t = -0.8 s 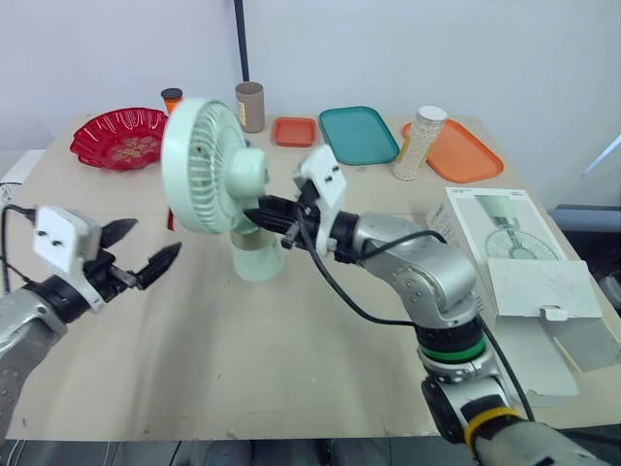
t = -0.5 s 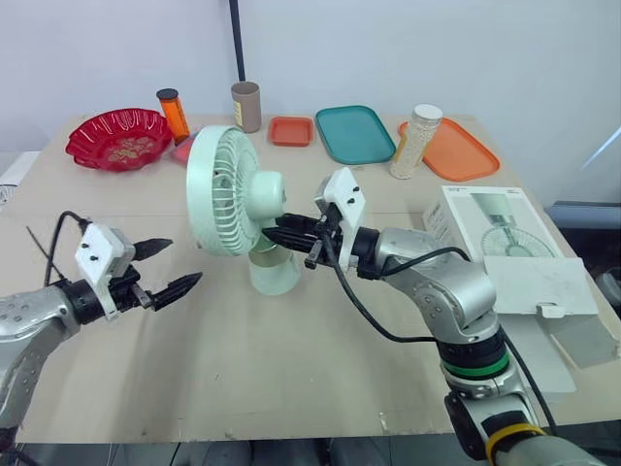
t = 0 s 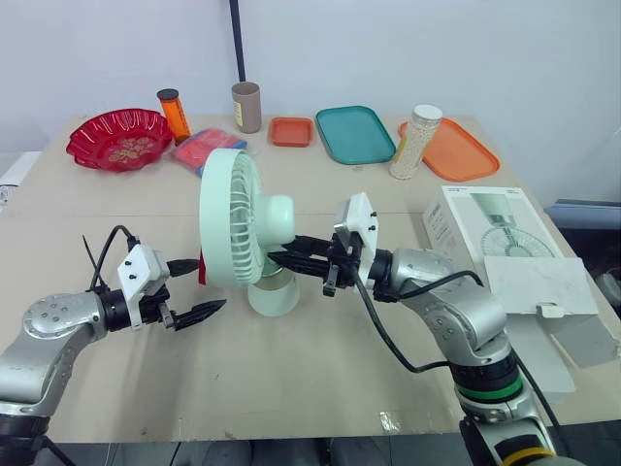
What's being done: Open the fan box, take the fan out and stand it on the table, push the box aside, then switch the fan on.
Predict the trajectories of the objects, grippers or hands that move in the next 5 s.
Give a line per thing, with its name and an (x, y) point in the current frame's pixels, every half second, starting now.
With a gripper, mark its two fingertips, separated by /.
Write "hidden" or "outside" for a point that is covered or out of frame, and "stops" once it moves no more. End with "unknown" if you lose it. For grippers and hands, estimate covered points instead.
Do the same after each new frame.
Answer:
mint green desk fan: (247, 228) (248, 253) (250, 259) (252, 264) (257, 266) (263, 268) stops
left gripper: (206, 262)/(227, 300) (222, 273)/(239, 312) (235, 279)/(244, 303) (248, 285)/(250, 294) (264, 290)/(265, 295) (274, 295)/(275, 299) stops
right gripper: (272, 241)/(267, 254) (274, 261)/(269, 276) (275, 265)/(270, 280) (276, 269)/(271, 284) (280, 271)/(275, 285) stops

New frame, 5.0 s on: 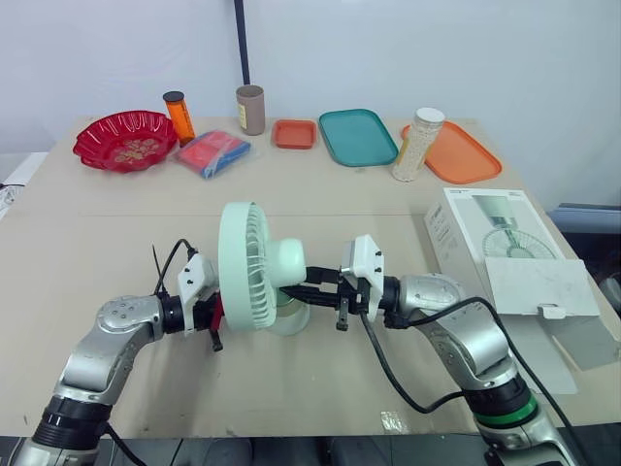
mint green desk fan: (261, 269) (260, 269) (261, 249) (276, 228) (290, 215) (293, 215) (295, 215) (299, 213) stops
left gripper: (277, 295)/(278, 300) (245, 278)/(246, 282) (243, 278)/(244, 282) (241, 278)/(242, 282) (240, 280)/(241, 283) (241, 282)/(242, 285) (242, 284)/(243, 288) (242, 287)/(243, 290) (242, 287)/(242, 290) (236, 288)/(236, 291) (223, 284)/(232, 299)
right gripper: (282, 274)/(278, 287) (282, 274)/(278, 288) (284, 256)/(280, 272) (296, 237)/(291, 251) (307, 225)/(302, 238) (309, 225)/(304, 237) (310, 224)/(305, 237) (315, 220)/(302, 245) (319, 217)/(298, 253) (350, 229)/(328, 267) (375, 243)/(350, 282)

